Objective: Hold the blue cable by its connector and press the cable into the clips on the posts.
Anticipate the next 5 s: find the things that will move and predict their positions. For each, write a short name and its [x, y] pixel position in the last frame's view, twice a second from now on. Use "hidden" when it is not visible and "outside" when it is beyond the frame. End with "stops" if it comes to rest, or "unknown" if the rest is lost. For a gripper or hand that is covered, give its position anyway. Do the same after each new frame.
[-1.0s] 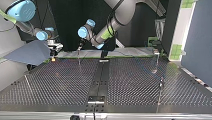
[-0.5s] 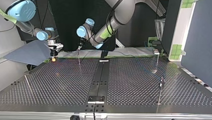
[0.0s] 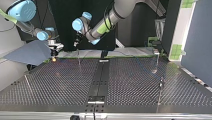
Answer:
robot's left gripper: [77, 44] [77, 48] [78, 51] [80, 50] [83, 47] [87, 43] [94, 38] [99, 34] [101, 33] stops
robot's right gripper: [56, 59] [56, 59] [57, 59] [56, 59] [57, 59] [56, 60] [52, 64] [52, 64] stops

